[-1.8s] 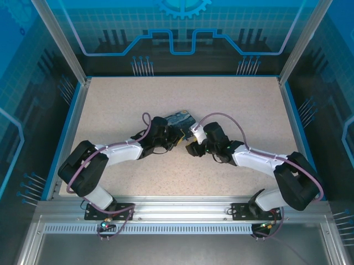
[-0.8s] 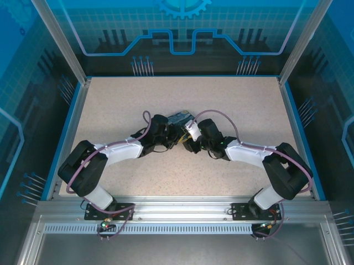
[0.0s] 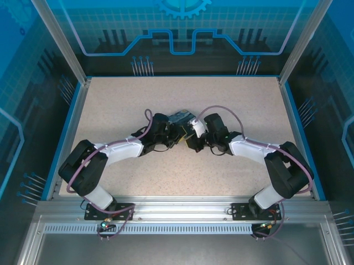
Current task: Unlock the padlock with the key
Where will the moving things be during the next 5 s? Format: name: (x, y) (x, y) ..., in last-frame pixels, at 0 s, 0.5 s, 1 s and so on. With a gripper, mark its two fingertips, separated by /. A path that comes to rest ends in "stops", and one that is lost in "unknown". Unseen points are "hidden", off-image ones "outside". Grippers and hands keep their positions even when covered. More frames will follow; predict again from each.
small metal key: hidden (188, 144) (186, 145) (184, 146) (185, 146) (184, 146) (183, 146) stops
robot's left gripper: (184, 135)/(185, 134) (183, 139)/(185, 138) (178, 145)/(187, 139) (168, 141)/(182, 133) (156, 136)/(171, 127) (150, 133)/(165, 125) (149, 131)/(165, 124) (149, 131)/(165, 124) (150, 128)/(165, 120) stops
robot's right gripper: (186, 142)/(187, 141) (195, 139)/(201, 137) (193, 138)/(201, 137) (191, 140)/(199, 140) (185, 142)/(194, 142) (177, 132)/(186, 131) (182, 135)/(191, 133) (185, 145)/(193, 142) (181, 142)/(188, 139) (181, 143)/(185, 142) (182, 143)/(184, 142)

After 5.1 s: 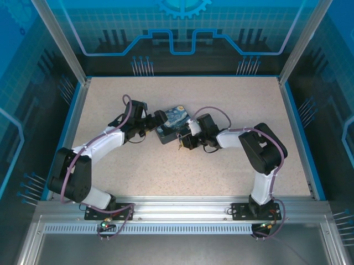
blue Starry Night tin box: (173, 125) (173, 124) (173, 123) (173, 121) (174, 119) (173, 117) stops
small blue padlock: (181, 139) (181, 138) (180, 136) (180, 135) (182, 131) (184, 125) (188, 120) (199, 122) (214, 128) (229, 135) (229, 135)
small metal key: (180, 147) (180, 147) (179, 145) (177, 143) (179, 138) (181, 131) (185, 127) (196, 129) (210, 134) (224, 139) (224, 139)
robot's left gripper: (151, 128)/(165, 119) (144, 127)/(160, 120) (142, 132)/(160, 128) (144, 132)/(162, 127) (148, 130)/(163, 126) (152, 129)/(166, 125) (152, 128)/(166, 124) (151, 129)/(167, 124) (146, 128)/(164, 124) (139, 124)/(159, 119) (133, 121)/(153, 116)
robot's right gripper: (182, 143)/(183, 142) (182, 142)/(182, 142) (182, 141)/(182, 141) (179, 139)/(179, 139) (180, 134)/(180, 134) (185, 127)/(185, 127) (186, 125)/(186, 125) (195, 119)/(195, 119) (216, 130)/(216, 130) (232, 131)/(239, 143) (241, 127)/(251, 141)

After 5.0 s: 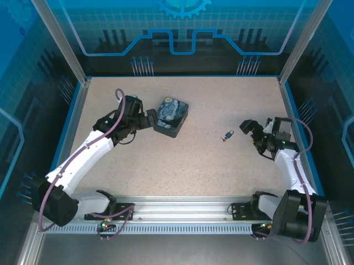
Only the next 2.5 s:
robot's left gripper: (132, 121)/(152, 116) (111, 125)/(133, 122) (110, 130)/(131, 129) (111, 125)/(130, 123) (113, 123)/(132, 122) (114, 124)/(133, 123)
robot's right gripper: (241, 127)/(252, 140) (247, 125)/(265, 134) (245, 124)/(264, 128) (237, 127)/(256, 128) (231, 122)/(250, 121) (230, 124)/(249, 122)

